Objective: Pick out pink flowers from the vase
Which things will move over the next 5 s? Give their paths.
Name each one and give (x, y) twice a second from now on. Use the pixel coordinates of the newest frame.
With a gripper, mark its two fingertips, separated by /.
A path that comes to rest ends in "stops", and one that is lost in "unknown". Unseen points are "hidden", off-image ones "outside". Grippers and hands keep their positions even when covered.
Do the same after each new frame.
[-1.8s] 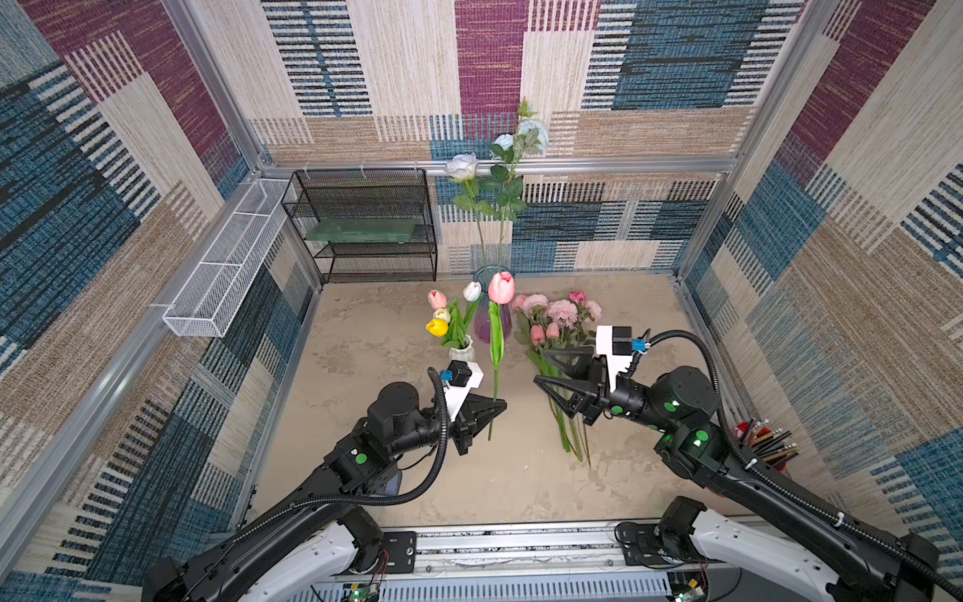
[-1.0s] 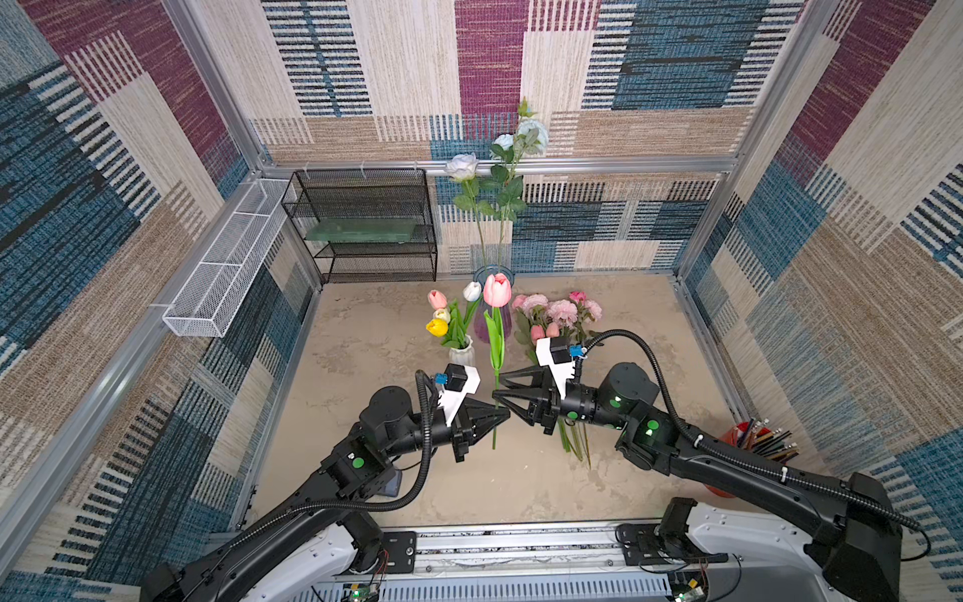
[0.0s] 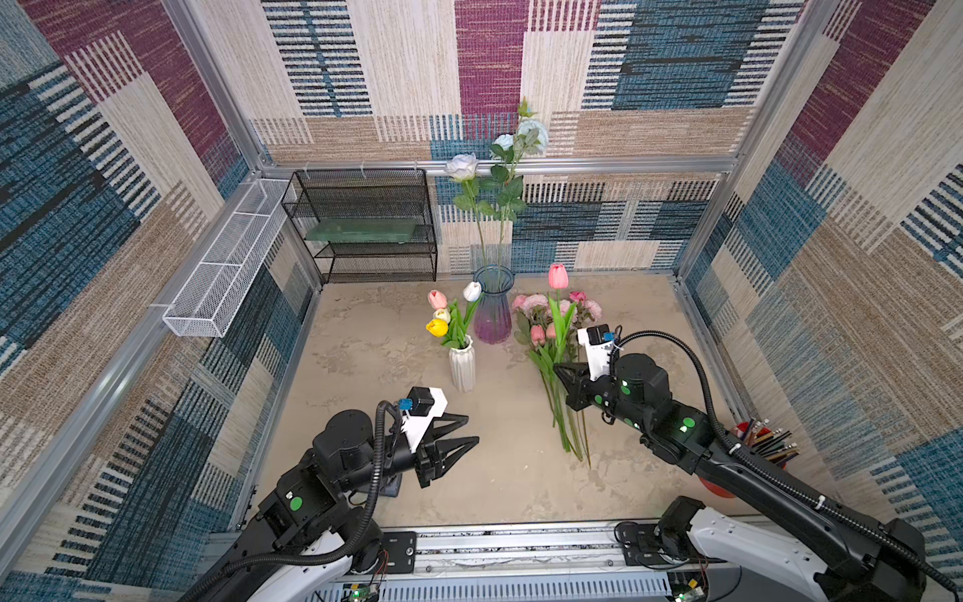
pink tulip: (563, 334) (587, 358) (576, 370) stops
robot's left gripper: (468, 420)/(478, 439) (455, 424)/(466, 441) (454, 425)/(466, 443) (455, 426)/(466, 443) (445, 420)/(458, 436) (417, 423)/(432, 438) (408, 417)/(423, 428) (413, 376)/(421, 378) (419, 330)/(424, 329) (440, 313)/(444, 312) (450, 310)/(454, 309)
robot's right gripper: (555, 367)/(556, 366) (582, 383)/(583, 383) (574, 397)/(575, 397) (570, 395)/(576, 396) (557, 368)/(566, 367) (490, 355)/(495, 347) (472, 335)/(475, 330) (475, 334)/(478, 329) (481, 334)/(483, 329) (465, 326)/(468, 321) (456, 328)/(459, 323)

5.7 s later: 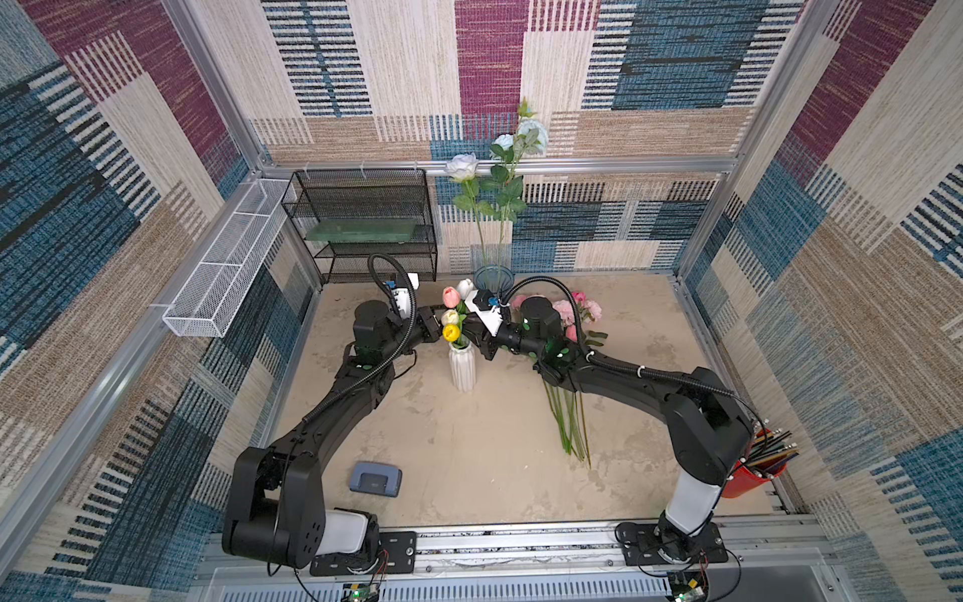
robot's left gripper: (454, 306)/(457, 306) (451, 299)/(452, 299) (449, 295)/(449, 295) (450, 292)/(450, 292) (452, 293)/(452, 293) (452, 292)/(452, 292) (451, 293)/(451, 293) (447, 296)/(451, 297) (419, 306)/(435, 306) (403, 311)/(420, 309) (402, 356)/(411, 353)
robot's right gripper: (455, 324)/(460, 317) (457, 319)/(463, 310) (464, 322)/(471, 310) (471, 315)/(473, 310) (461, 300)/(462, 297) (451, 306)/(452, 302) (457, 298)/(457, 298) (461, 296)/(464, 291) (472, 290)/(475, 285) (470, 296)/(473, 291) (483, 312)/(485, 308)

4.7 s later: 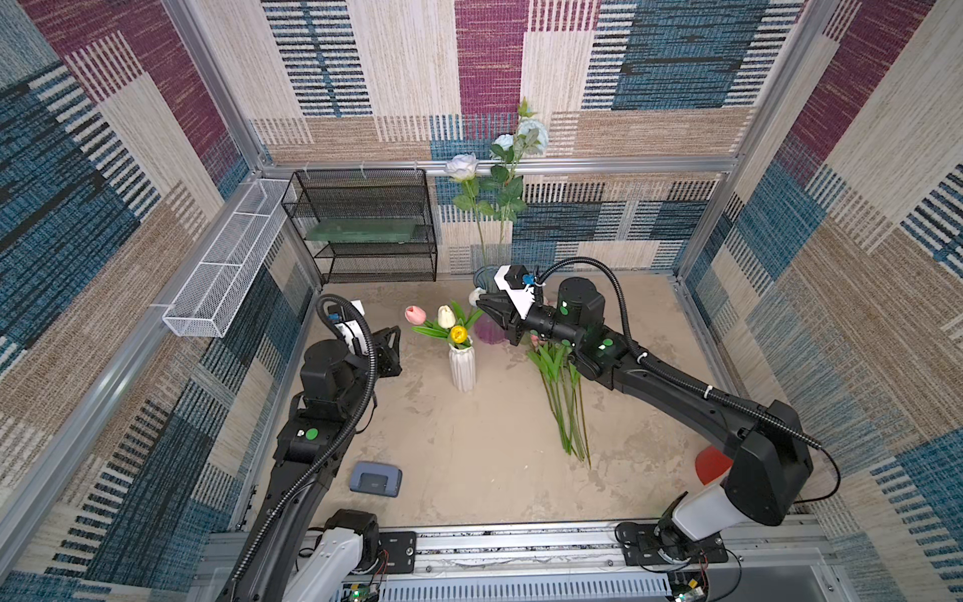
peach-pink tulip: (441, 334) (441, 334) (442, 332) (445, 330) (445, 329) (445, 326) (444, 324) (440, 314) (433, 302) (420, 286) (400, 296)
robot's left gripper: (390, 330)/(399, 329) (410, 344)/(419, 341) (418, 322)/(426, 320) (429, 314)/(435, 314) (436, 311)/(439, 311) (437, 308)/(437, 308) (436, 307)/(438, 306) (437, 304)/(437, 304) (419, 276)/(420, 276) (401, 260)/(401, 260) (389, 280)/(390, 280)
robot's right gripper: (477, 302)/(480, 298) (485, 322)/(487, 317) (486, 324)/(489, 319) (487, 324)/(490, 318) (487, 324)/(490, 319) (486, 325)/(490, 319) (482, 323)/(485, 318) (488, 319)/(492, 314) (495, 310)/(500, 303) (499, 302)/(504, 295) (500, 305)/(505, 296)

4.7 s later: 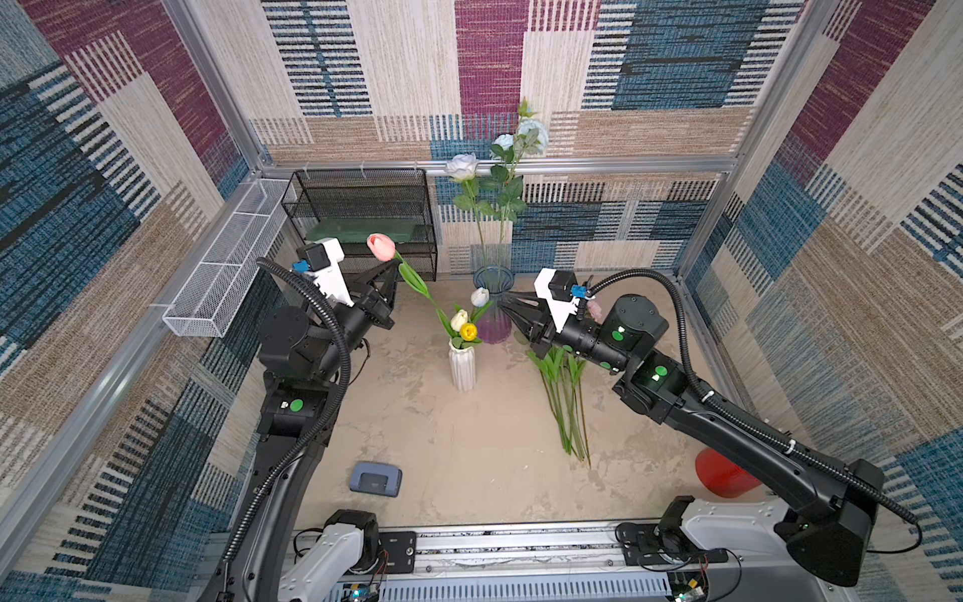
peach-pink tulip: (415, 281) (410, 317) (444, 366) (472, 358) (473, 362) (513, 329) (564, 286) (580, 320) (581, 348) (573, 364) (572, 367)
robot's left gripper: (398, 262)/(399, 262) (395, 304)/(395, 304) (441, 358)/(441, 358) (462, 339)/(462, 339) (460, 345)/(460, 346) (458, 349)/(462, 365) (430, 376)/(451, 386) (417, 404)/(440, 416) (416, 409)/(439, 423) stops
robot's right gripper: (498, 303)/(503, 295) (503, 309)/(508, 301) (515, 366)/(519, 346) (512, 421)/(508, 389) (499, 409)/(498, 401) (506, 402)/(506, 400) (554, 337)/(555, 336) (584, 347)/(586, 347) (573, 382)/(574, 382) (567, 390)/(568, 390) (559, 390)/(569, 390)

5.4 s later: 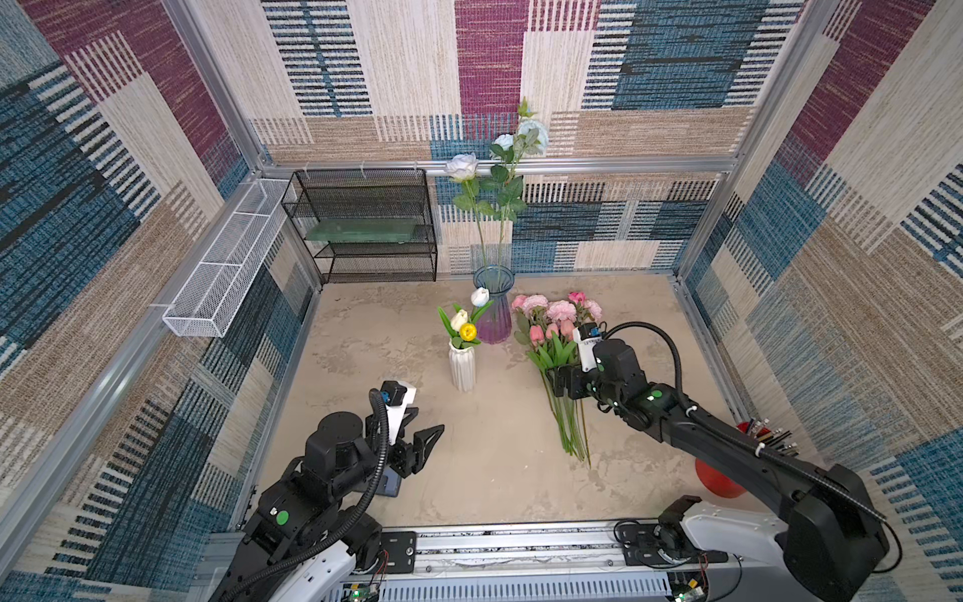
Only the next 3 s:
robot's left gripper: (419, 411)/(443, 428) (398, 392)/(439, 408) (386, 374)/(426, 384) (376, 372)/(413, 377) (366, 356)/(403, 357) stops
robot's right gripper: (548, 371)/(581, 366) (578, 349)/(614, 346) (606, 326)/(645, 327) (631, 345)/(669, 350) (636, 363)/(671, 368) (624, 344)/(659, 347) (624, 345)/(660, 348)

